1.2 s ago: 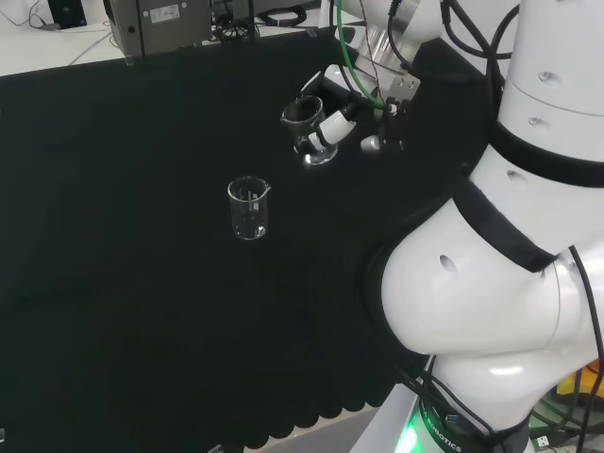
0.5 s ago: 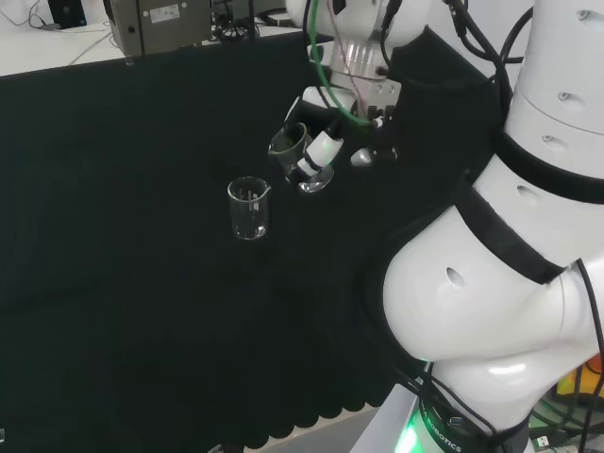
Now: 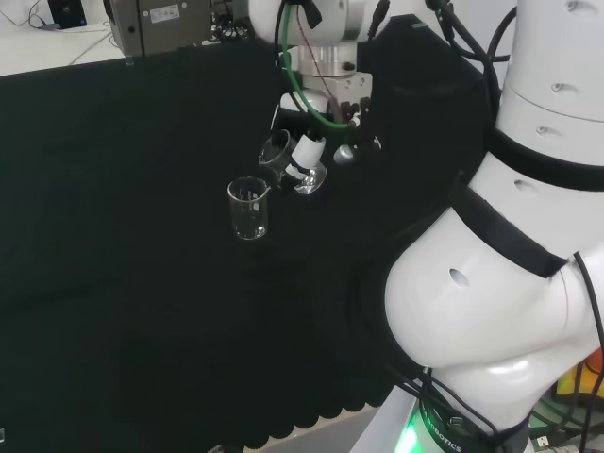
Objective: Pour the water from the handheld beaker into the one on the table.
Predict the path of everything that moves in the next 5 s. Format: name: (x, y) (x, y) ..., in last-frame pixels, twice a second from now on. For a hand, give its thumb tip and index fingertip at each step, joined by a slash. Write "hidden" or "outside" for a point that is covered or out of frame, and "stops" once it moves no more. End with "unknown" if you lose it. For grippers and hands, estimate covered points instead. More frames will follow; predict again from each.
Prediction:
black and white robot hand: (286, 185)/(277, 142) (283, 186)/(272, 144) (283, 188)/(270, 149) (283, 191)/(268, 153) (284, 192)/(267, 156) (284, 193)/(268, 157) (283, 192)/(268, 157) (281, 191)/(267, 157) stops

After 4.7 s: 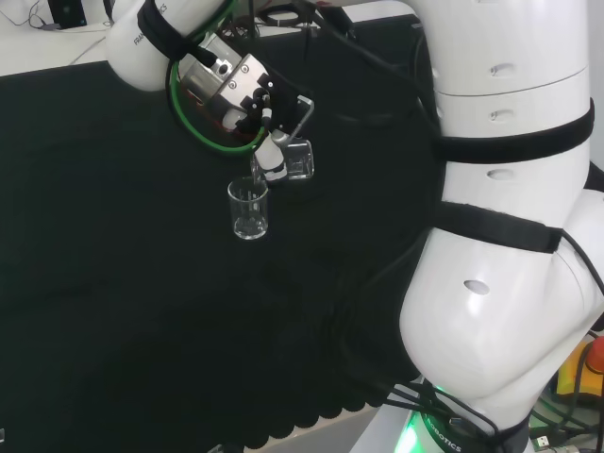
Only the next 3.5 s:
clear glass beaker: (281, 162) (281, 161) (280, 160) (279, 160) (278, 160) (276, 158) (275, 154) (276, 150)
black and white robot hand: (278, 186)/(264, 154) (277, 186)/(263, 153) (277, 185)/(262, 153) (275, 184)/(261, 152) (273, 184)/(259, 152) (270, 182)/(257, 148) (270, 178)/(257, 141) (271, 176)/(259, 135)

